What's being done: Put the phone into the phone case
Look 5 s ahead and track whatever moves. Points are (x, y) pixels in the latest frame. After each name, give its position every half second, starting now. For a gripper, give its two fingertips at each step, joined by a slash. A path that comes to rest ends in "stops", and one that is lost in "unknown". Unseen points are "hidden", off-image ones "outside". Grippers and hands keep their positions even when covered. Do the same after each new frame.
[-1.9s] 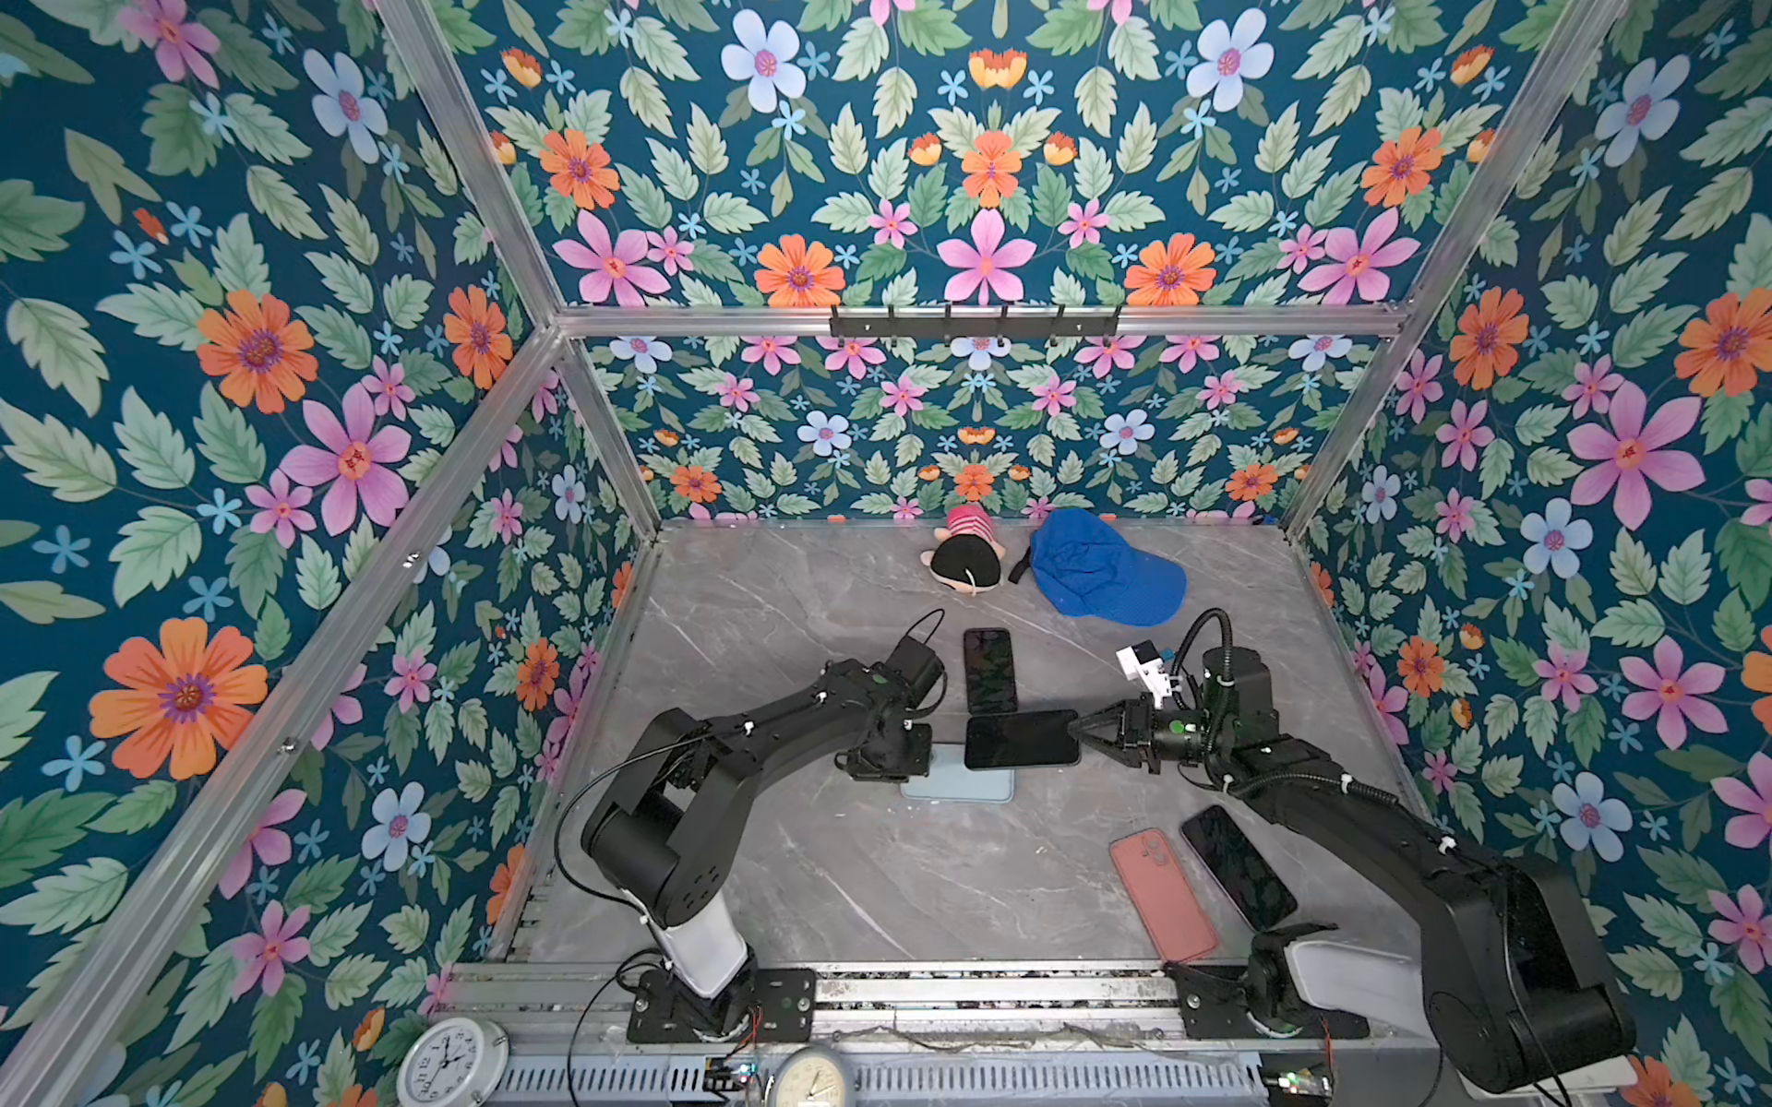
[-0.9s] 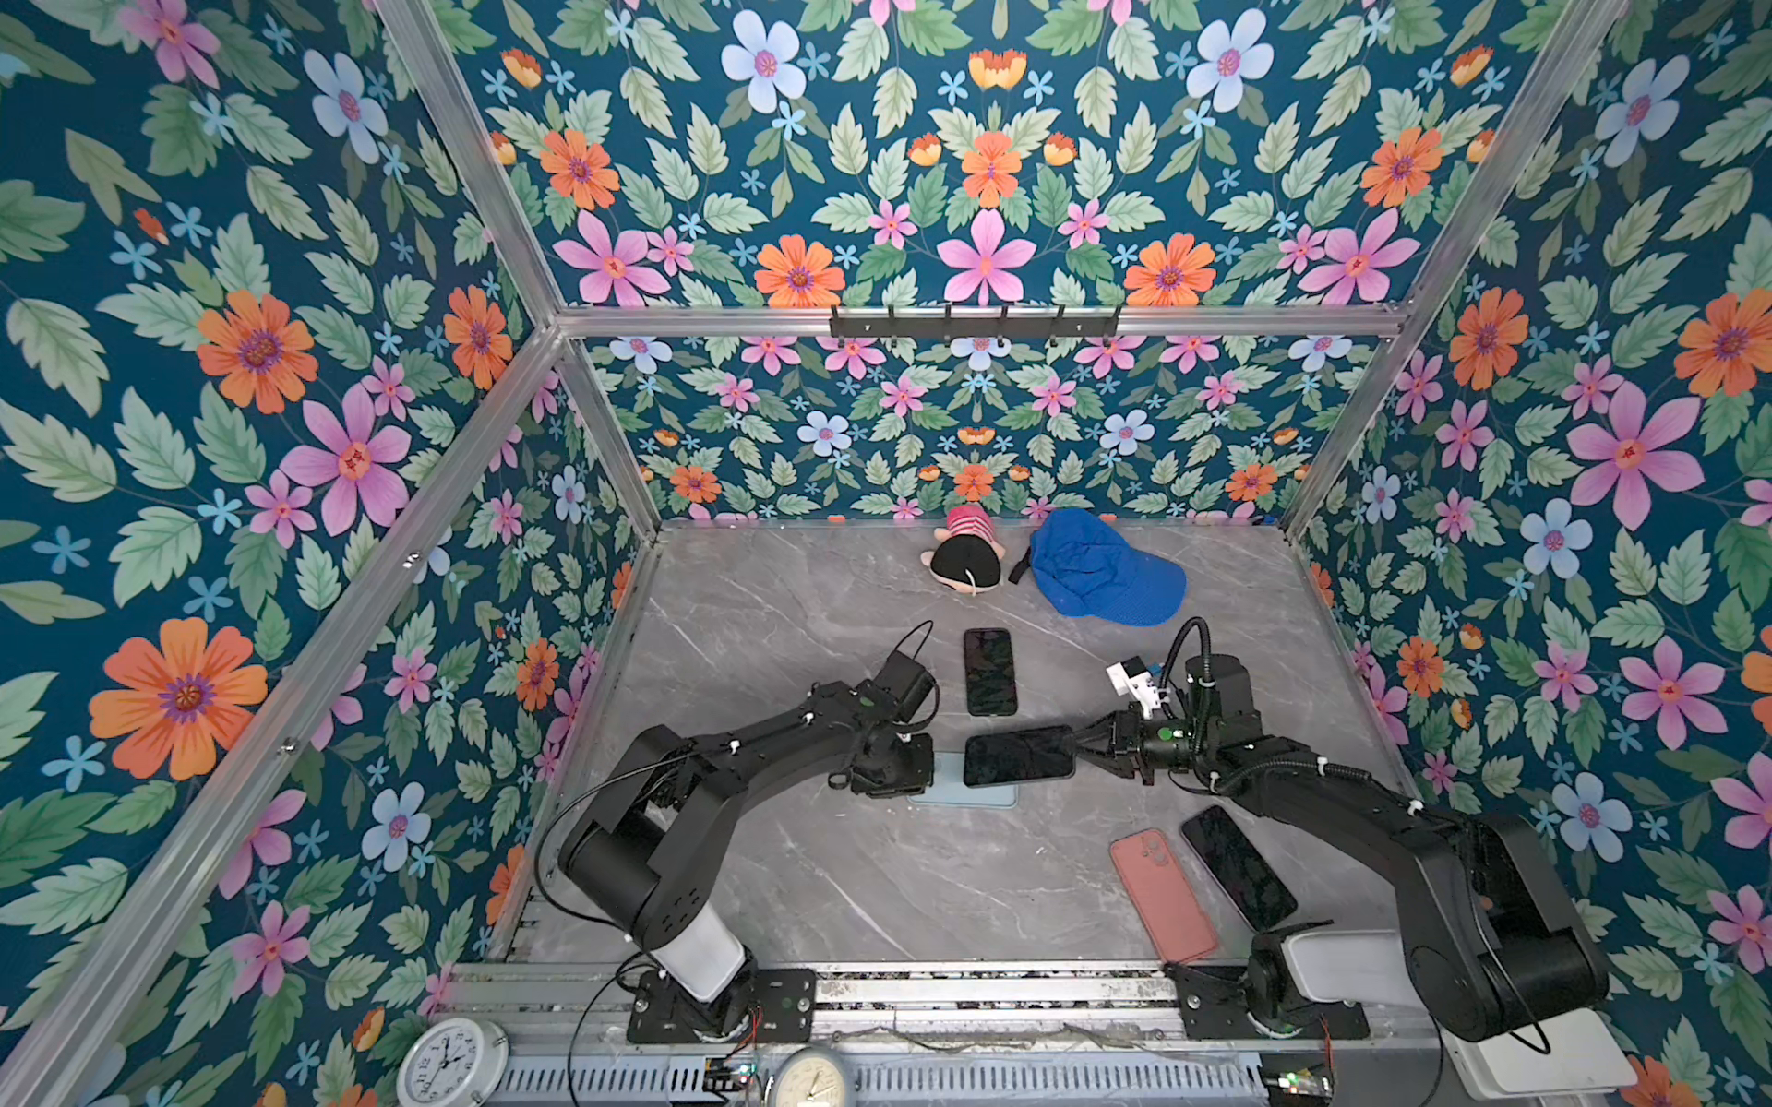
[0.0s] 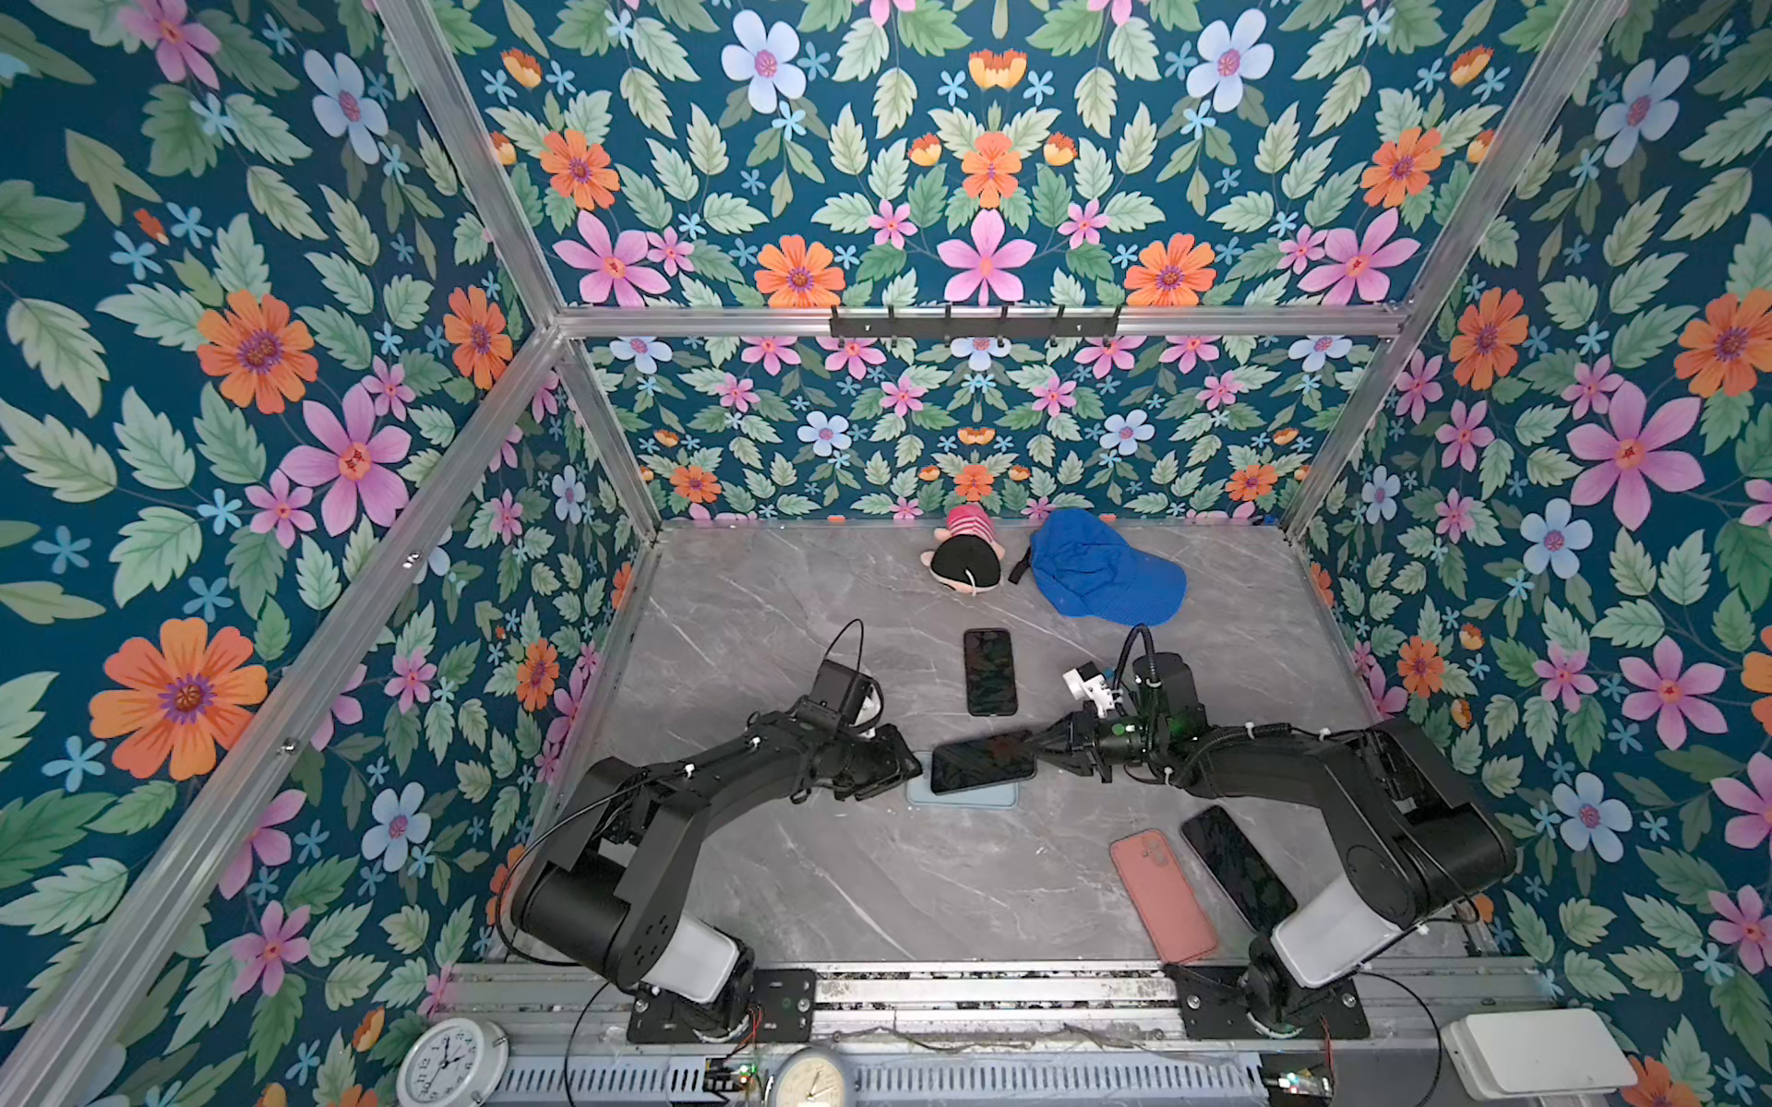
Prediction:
robot's right gripper: (1024, 745)/(1025, 747) (1018, 754)/(1019, 756) (1014, 753)/(1015, 755) (1008, 753)/(1009, 755) (1005, 758)/(1006, 759) (1005, 762)/(1006, 764) (1002, 763)/(1003, 764) (1002, 764)/(1003, 765) (1004, 766)/(1014, 776) (1013, 772)/(1033, 781) (1016, 779)/(1034, 784)

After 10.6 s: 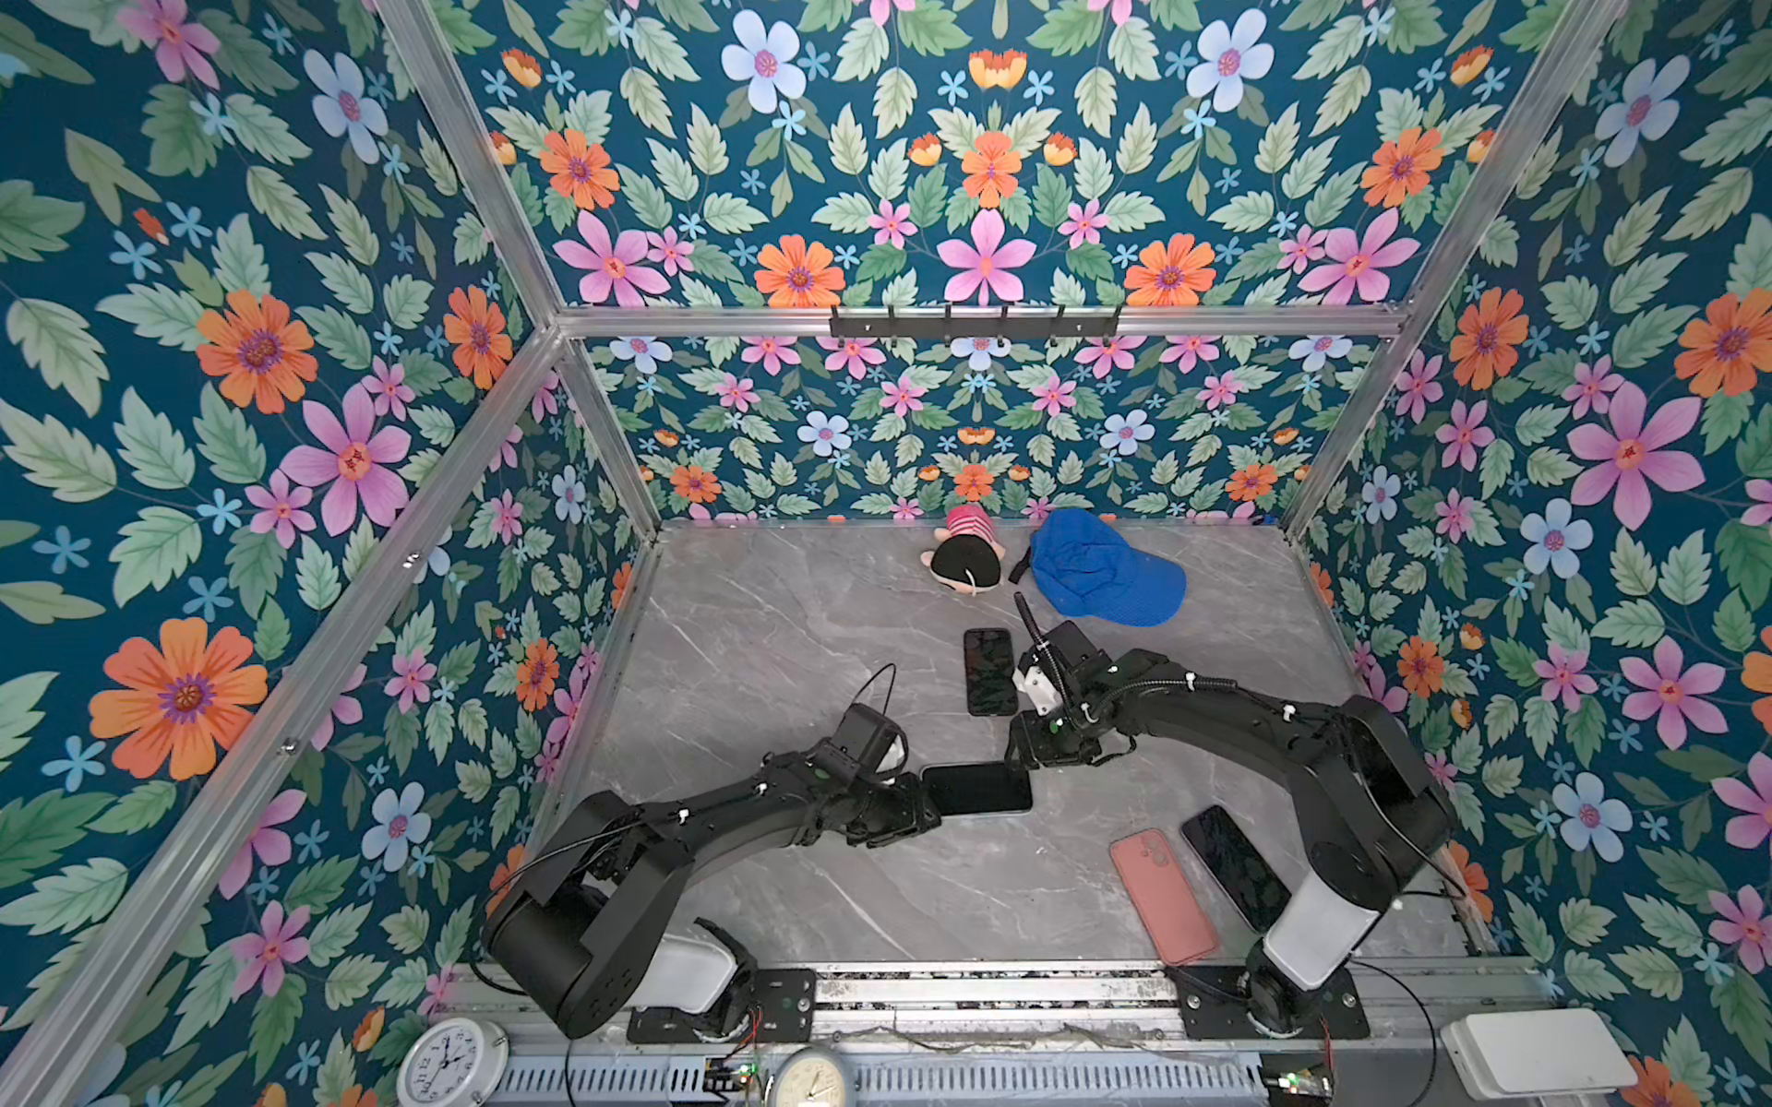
black smartphone: (977, 789) (972, 786) (964, 781) (954, 776) stops
light blue phone case: (977, 789) (972, 786) (964, 781) (954, 776) stops
robot's left gripper: (915, 829)/(939, 822) (938, 829)/(958, 822) (947, 810)/(966, 804) (933, 801)/(948, 796) (920, 803)/(938, 796) (923, 827)/(938, 818) (934, 828)/(942, 823) (938, 831)/(943, 828) (934, 837)/(938, 835) (928, 821)/(940, 815) (932, 823)/(937, 820)
robot's right gripper: (1007, 762)/(1038, 759) (995, 766)/(1023, 762) (996, 792)/(1016, 789) (980, 810)/(994, 809) (973, 807)/(989, 804) (975, 791)/(1007, 786) (969, 799)/(997, 799) (967, 803)/(991, 803) stops

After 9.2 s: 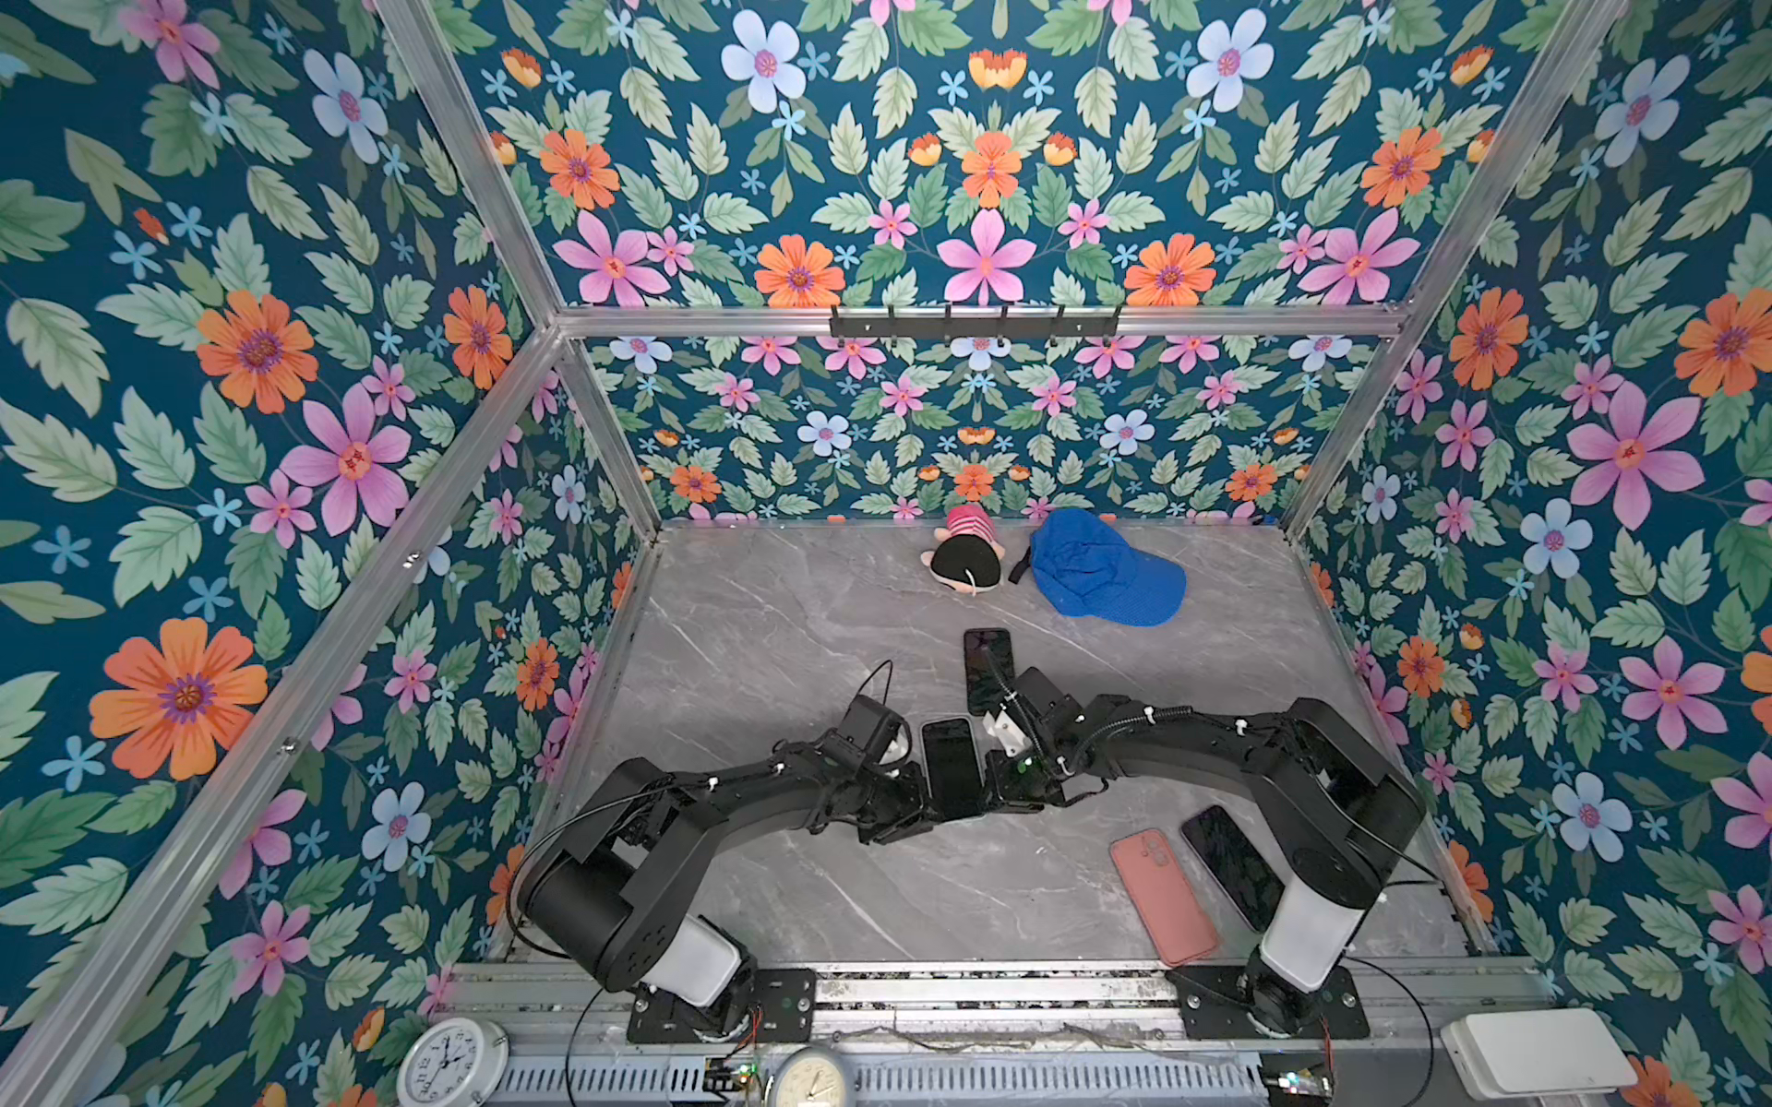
robot's left gripper: (933, 826)/(942, 820) (933, 824)/(942, 819) (936, 824)/(938, 823) (937, 824)/(937, 824) (931, 806)/(943, 800) (918, 762)/(935, 754) (919, 754)/(936, 746) (929, 753)/(941, 747) stops
robot's right gripper: (979, 807)/(989, 808) (980, 809)/(986, 809) (982, 809)/(985, 809) (983, 809)/(985, 809) (982, 778)/(995, 779) (985, 732)/(999, 733) (971, 722)/(986, 723) stops

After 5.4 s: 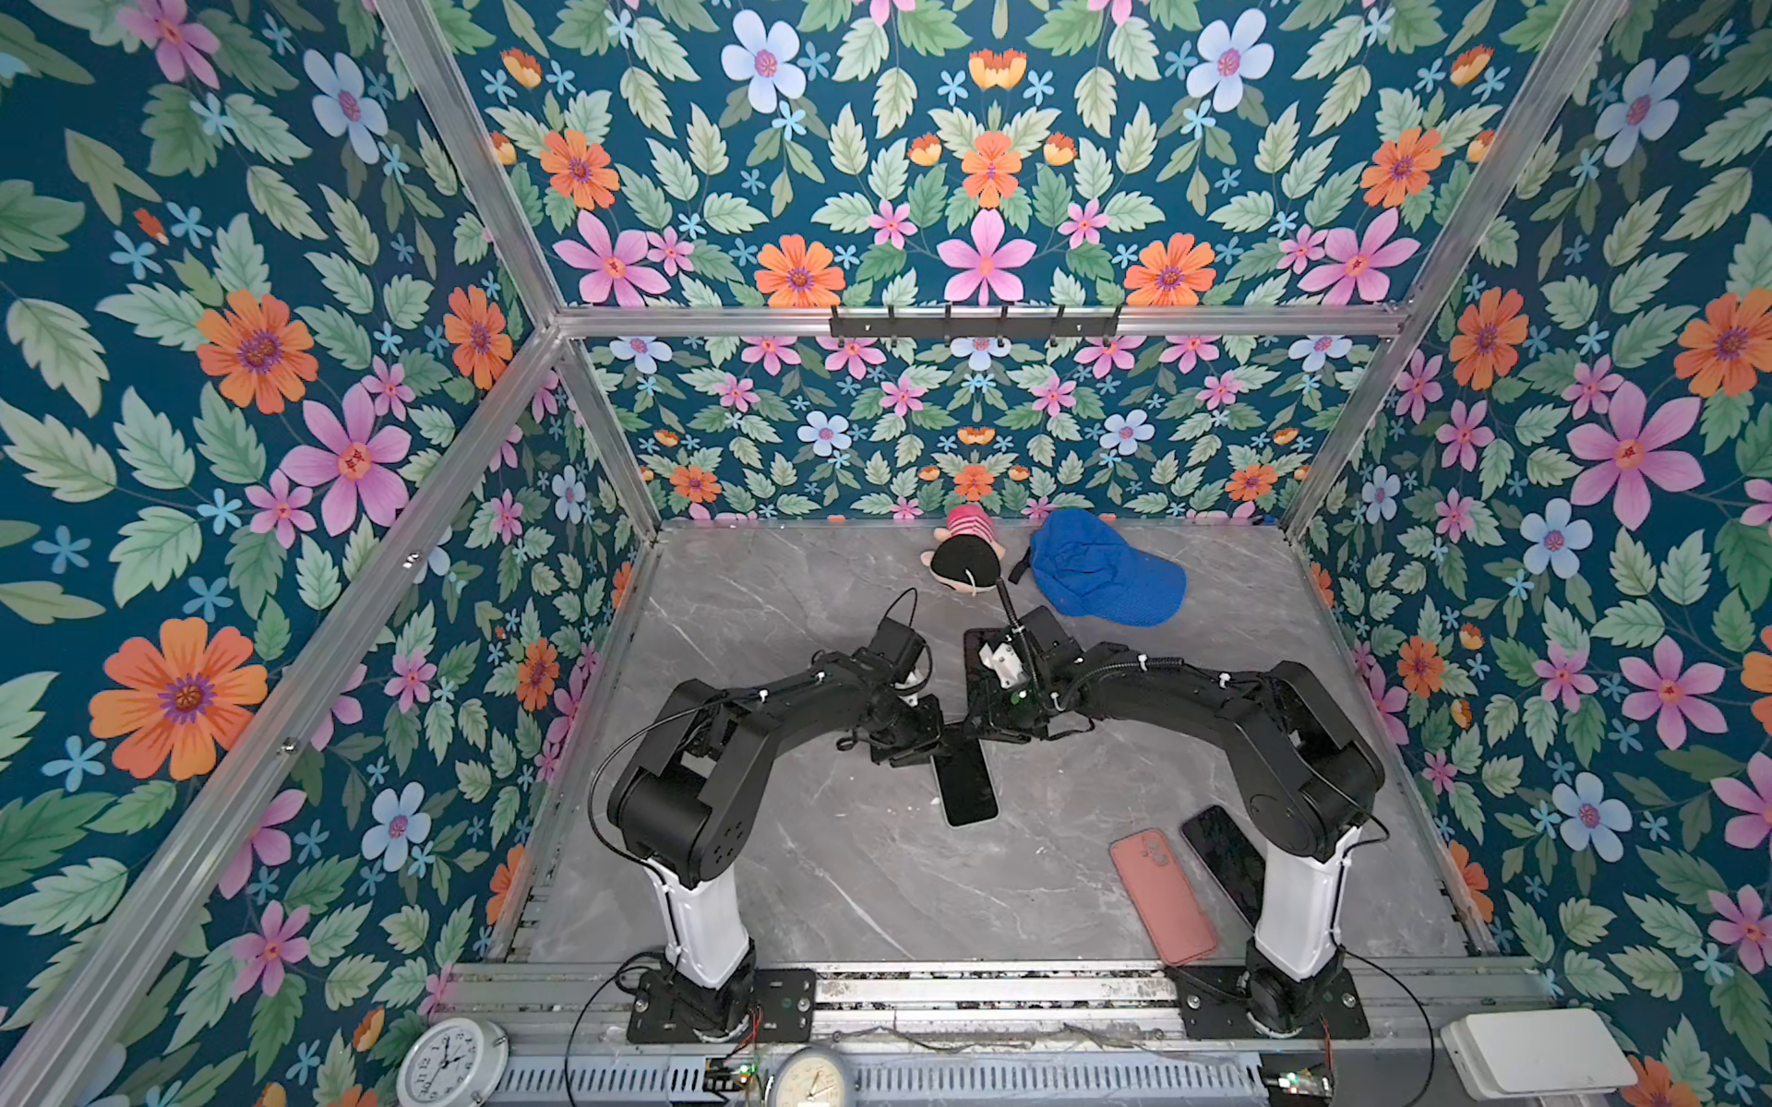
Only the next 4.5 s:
black smartphone: (963, 772) (963, 772) (963, 772) (963, 772) (962, 774) (961, 775) (944, 739) (922, 693) (915, 668) (920, 670)
light blue phone case: (963, 772) (963, 772) (963, 772) (963, 772) (962, 774) (961, 775) (944, 739) (922, 693) (915, 668) (920, 670)
robot's left gripper: (931, 758)/(950, 751) (934, 766)/(961, 760) (934, 774)/(983, 765) (927, 771)/(988, 760) (928, 778)/(987, 769) (935, 778)/(984, 772) (925, 764)/(974, 759) (891, 697)/(939, 694) (889, 661)/(935, 661) (899, 665)/(944, 666)
robot's right gripper: (963, 729)/(977, 732) (979, 720)/(1030, 724) (1024, 729)/(1081, 737) stops

